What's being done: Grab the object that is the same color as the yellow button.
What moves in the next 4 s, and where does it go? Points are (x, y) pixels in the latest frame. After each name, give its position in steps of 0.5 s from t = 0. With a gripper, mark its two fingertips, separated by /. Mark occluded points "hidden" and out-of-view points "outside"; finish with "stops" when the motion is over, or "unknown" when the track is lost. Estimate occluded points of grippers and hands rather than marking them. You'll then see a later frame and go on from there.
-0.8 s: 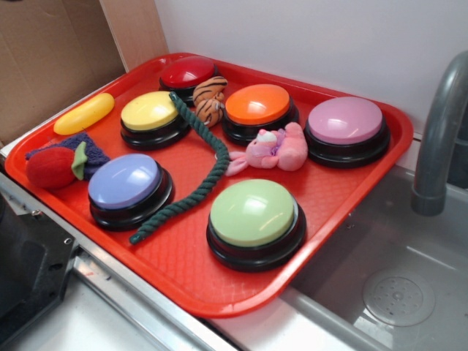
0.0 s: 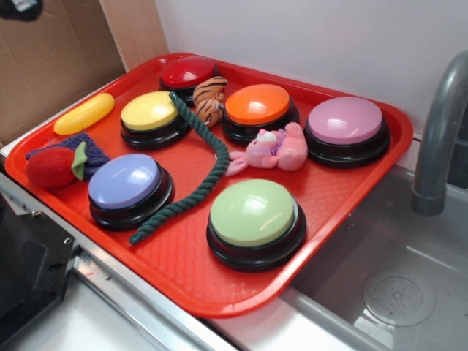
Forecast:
yellow oblong plastic toy: (84, 113) (84, 113) (84, 113) (84, 113) (84, 114) (85, 115) (86, 116) (47, 92) (82, 59)
robot's right gripper: (1, 10)/(35, 15) (13, 40)/(50, 46) (33, 63)/(65, 79) (61, 81)/(86, 101) (81, 103)/(102, 124) (92, 107)/(111, 125) (92, 111)/(107, 125) (59, 91)/(81, 96) (93, 56)/(119, 54)

